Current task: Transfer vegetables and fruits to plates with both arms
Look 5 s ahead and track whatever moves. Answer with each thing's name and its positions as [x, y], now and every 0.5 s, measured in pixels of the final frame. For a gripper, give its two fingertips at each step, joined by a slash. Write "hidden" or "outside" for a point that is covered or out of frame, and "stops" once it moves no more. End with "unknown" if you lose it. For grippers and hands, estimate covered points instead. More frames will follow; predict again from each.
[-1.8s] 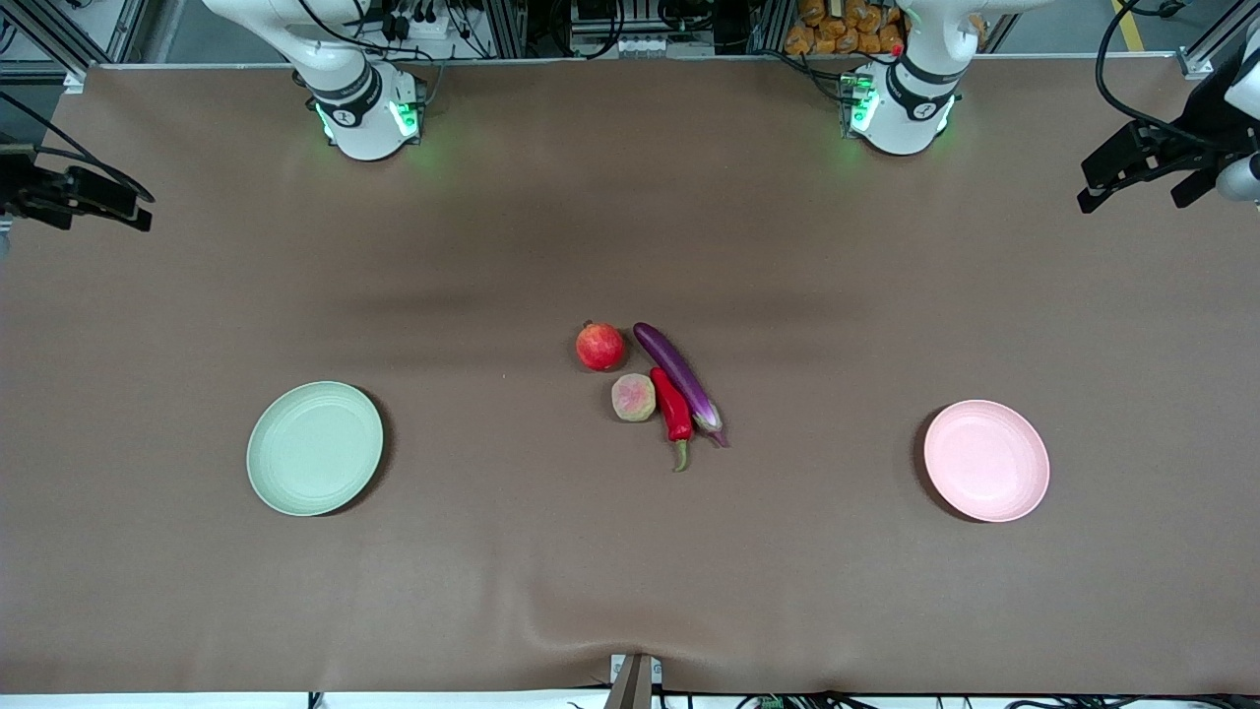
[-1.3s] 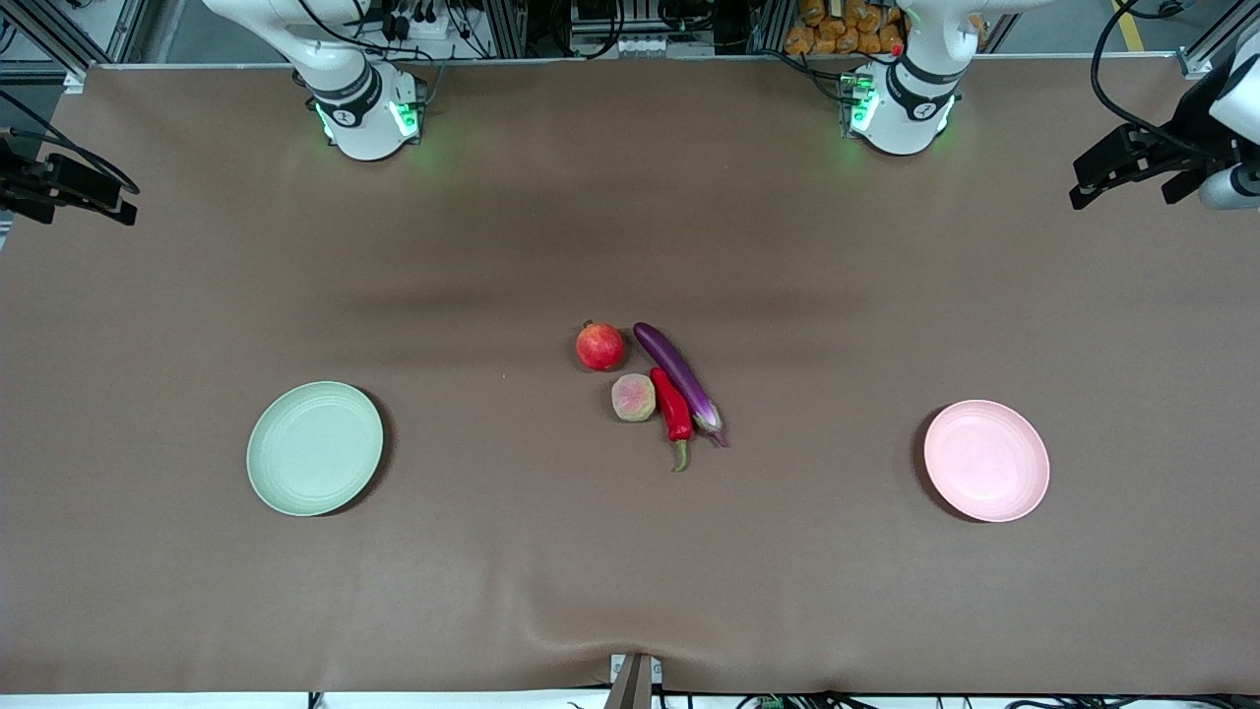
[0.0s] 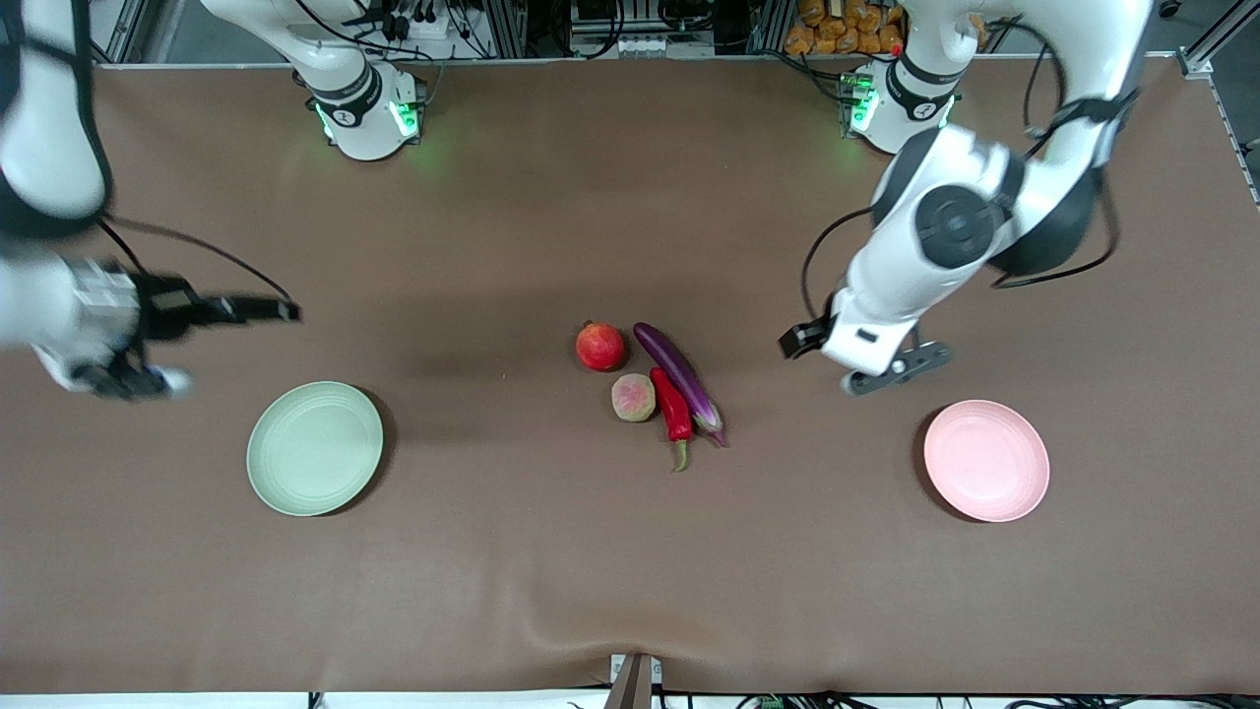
red pomegranate: [601, 347] [601, 347] [601, 347] [601, 347] [601, 347] [601, 347] [601, 345] [606, 346] [501, 363] [381, 383] [355, 397]
purple eggplant: [679, 380] [679, 380] [679, 380] [679, 380] [699, 382] [745, 388] [848, 409] [961, 432] [985, 438] [992, 441] [995, 442]
robot's left gripper: [796, 355]/[853, 333] [742, 410]/[780, 377] [706, 433]/[737, 396] [701, 441]/[728, 407] [705, 434]/[717, 421] [770, 446]/[785, 433] [873, 472]/[888, 460] [993, 497]/[1009, 487] [1003, 502]/[1018, 492] [1009, 514]/[1041, 496] [942, 522]/[986, 494]
robot's right gripper: [252, 318]/[299, 314] [390, 378]/[418, 398] [486, 361]/[510, 395] [543, 342]/[563, 381] [560, 332]/[577, 373] [583, 326]/[601, 365] [594, 322]/[613, 360] [604, 329]/[621, 362] [563, 351]/[577, 386] [373, 368]/[393, 399] [314, 394]/[347, 397]

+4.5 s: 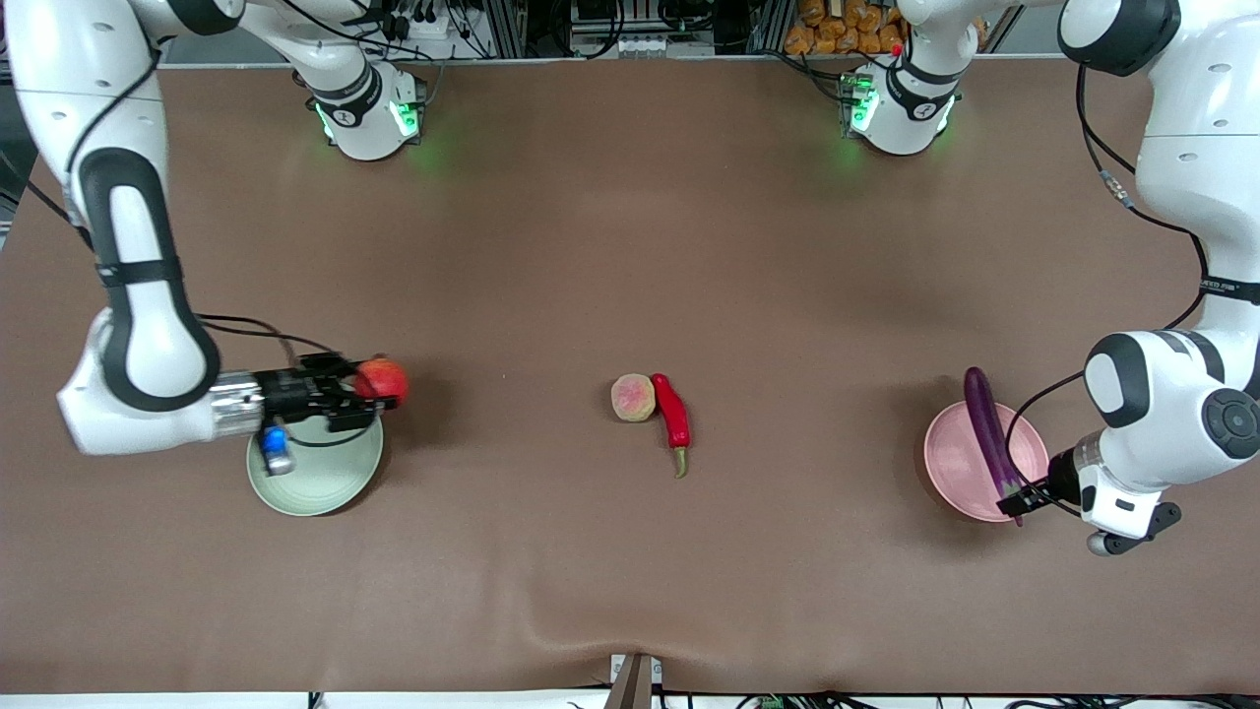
red pomegranate: [382, 382] [356, 396] [331, 410] [329, 409] [342, 404] hidden hidden hidden [350, 404] stops
pale pink-green peach: [632, 398] [632, 398] [632, 398] [631, 398] [625, 402] [620, 405] [616, 407] stops
red chili pepper: [673, 420] [673, 420] [673, 420] [673, 420] [673, 425] [726, 447] [825, 485] [913, 501] [973, 500] [973, 489] [973, 479]
robot's left gripper: [1009, 513]/[1039, 495] [951, 523]/[995, 496] [750, 474]/[796, 445] [676, 455]/[718, 427] [661, 438]/[696, 417] [693, 455]/[708, 445] [808, 501]/[824, 491] [950, 527]/[969, 521] [965, 512]/[986, 510] [967, 493]/[987, 492] [973, 492]/[1001, 492]
robot's right gripper: [380, 367]/[400, 398] [317, 392]/[350, 397] [291, 428]/[324, 411] [290, 426]/[326, 407] [313, 418]/[351, 409] [385, 409]/[420, 419] [467, 402]/[498, 432] [533, 400]/[576, 419] [553, 396]/[601, 414] [577, 400]/[624, 417] [595, 396]/[640, 410]

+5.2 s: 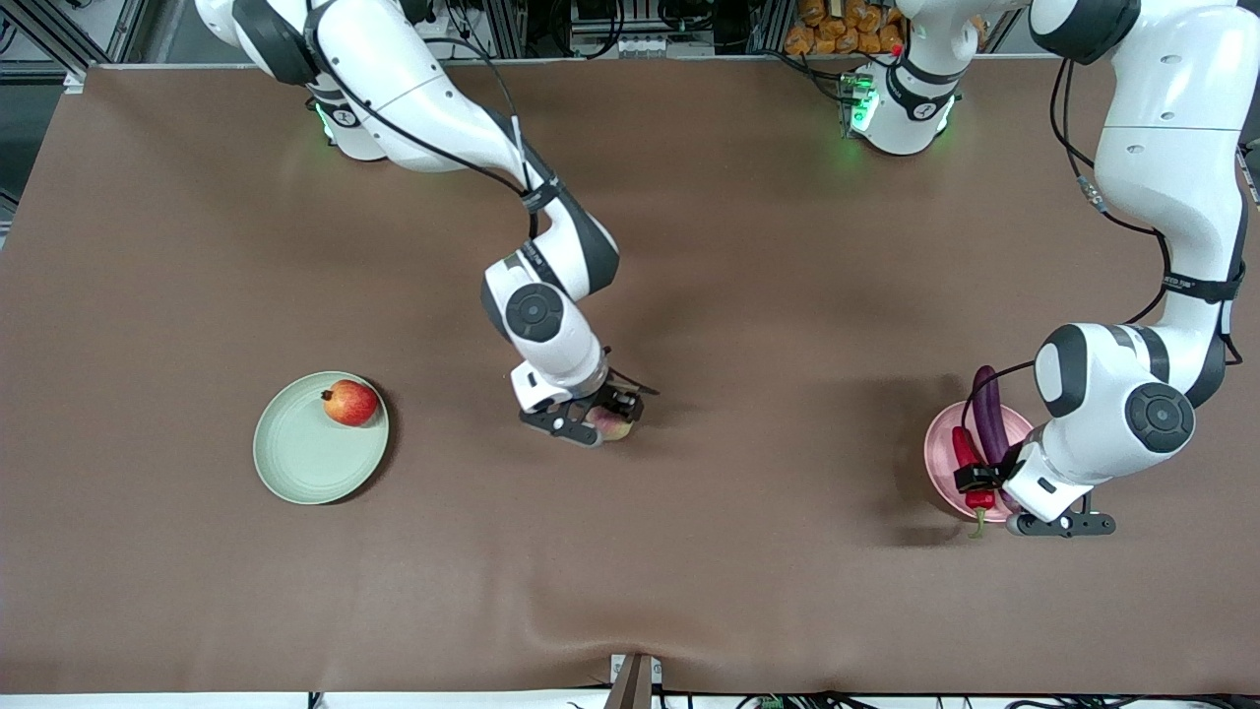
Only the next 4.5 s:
pale pink-green peach: [612, 418] [510, 455] [364, 449] [289, 425] [286, 429] [295, 440] stops
robot's left gripper: [967, 492]/[1012, 492] [952, 501]/[1008, 500] [924, 499]/[979, 495] [922, 485]/[981, 484] [953, 474]/[1017, 472] [985, 452]/[1053, 448] [1053, 411]/[1127, 403] [1085, 334]/[1169, 323] [1099, 293]/[1189, 283] [1100, 284]/[1193, 277]
robot's right gripper: [592, 406]/[630, 418] [491, 440]/[529, 458] [333, 442]/[375, 448] [256, 421]/[294, 413] [247, 429]/[292, 412] [164, 420]/[222, 396] [68, 321]/[144, 306] [48, 230]/[126, 230] stops

